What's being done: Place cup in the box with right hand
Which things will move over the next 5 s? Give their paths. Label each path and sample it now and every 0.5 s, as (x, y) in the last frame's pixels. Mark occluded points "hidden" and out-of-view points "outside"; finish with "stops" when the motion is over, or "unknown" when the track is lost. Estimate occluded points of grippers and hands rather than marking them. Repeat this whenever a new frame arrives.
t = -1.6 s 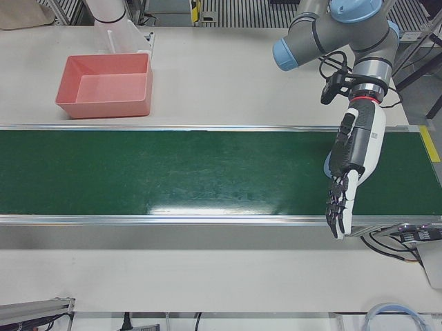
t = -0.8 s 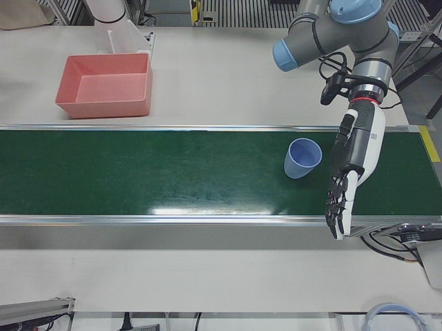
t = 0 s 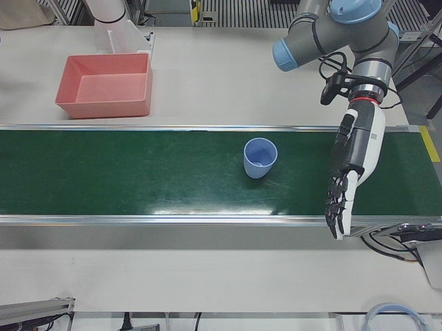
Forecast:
blue plastic cup: (260, 158) (234, 158) (207, 157) (180, 157) (153, 157) (127, 157) (100, 157) (73, 157) (46, 157) (22, 156) (7, 156)

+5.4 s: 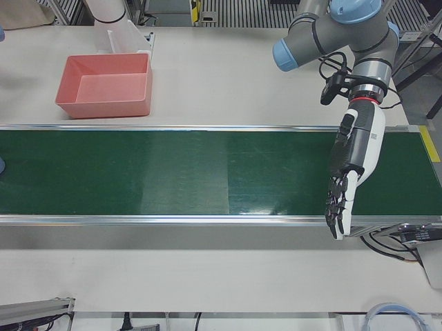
blue plastic cup: (0, 156) hidden hidden hidden hidden hidden hidden hidden hidden (117, 70) (132, 85)

